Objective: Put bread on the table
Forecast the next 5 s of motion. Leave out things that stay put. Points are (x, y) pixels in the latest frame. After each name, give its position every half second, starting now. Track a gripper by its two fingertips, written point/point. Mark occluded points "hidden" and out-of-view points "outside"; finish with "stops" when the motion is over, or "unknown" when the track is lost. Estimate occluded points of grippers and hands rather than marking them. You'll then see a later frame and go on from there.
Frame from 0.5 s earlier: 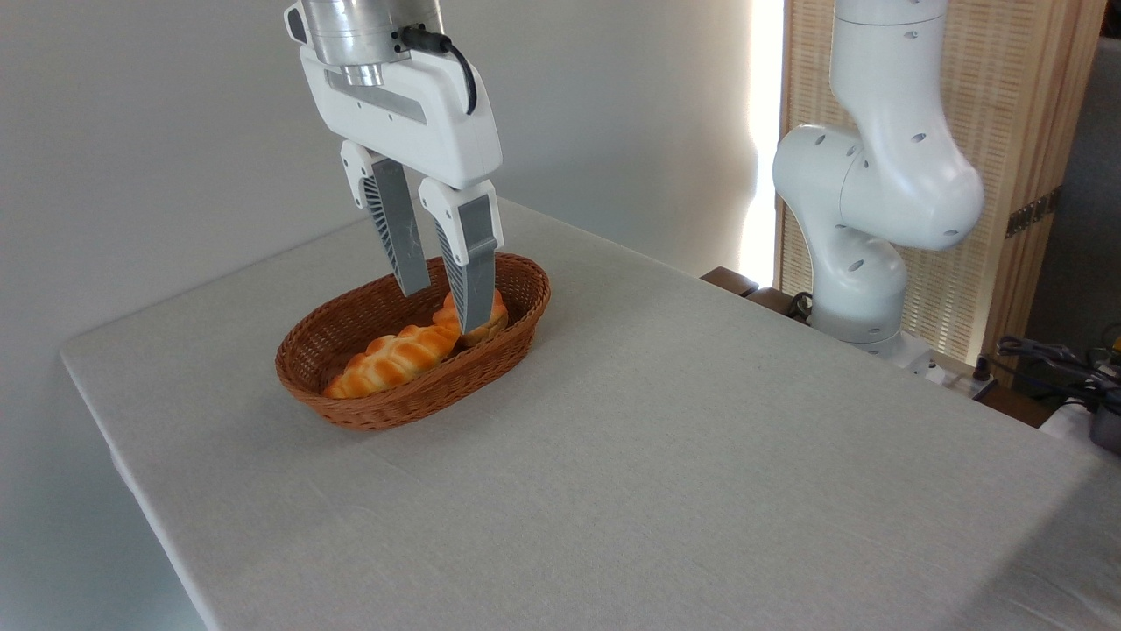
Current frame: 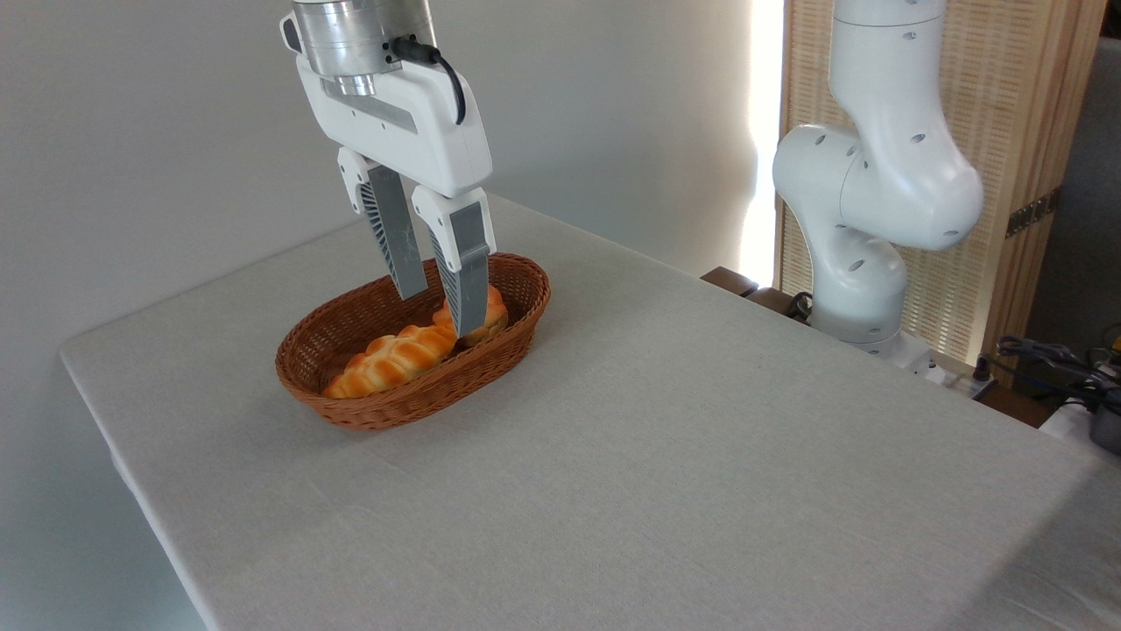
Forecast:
long braided bread loaf: (396, 363) (396, 363) (396, 363) (396, 363) (396, 363) (396, 363) (396, 363) (387, 338) (369, 338) (404, 423) (423, 483)
white gripper with grey fingers: (468, 333)/(410, 294) (450, 346)/(403, 312) (431, 358)/(396, 330) (417, 369)/(391, 344) (417, 371)/(391, 347) (417, 374)/(391, 349) (414, 372)/(395, 353) (408, 339)/(390, 323) (391, 337)/(375, 321) (425, 422)/(407, 402) (440, 482)/(420, 458)

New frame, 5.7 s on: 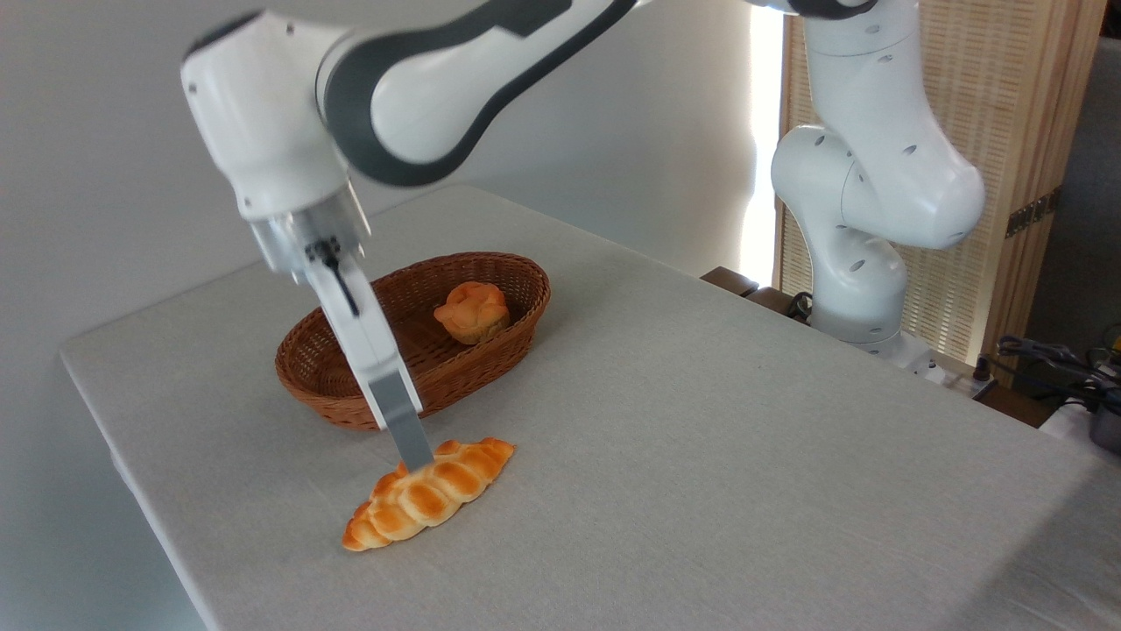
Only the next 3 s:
white gripper with grey fingers: (420, 468)/(396, 433) (433, 354)/(377, 315) (440, 349)/(381, 307) (447, 343)/(386, 299) (454, 340)/(391, 294) stops

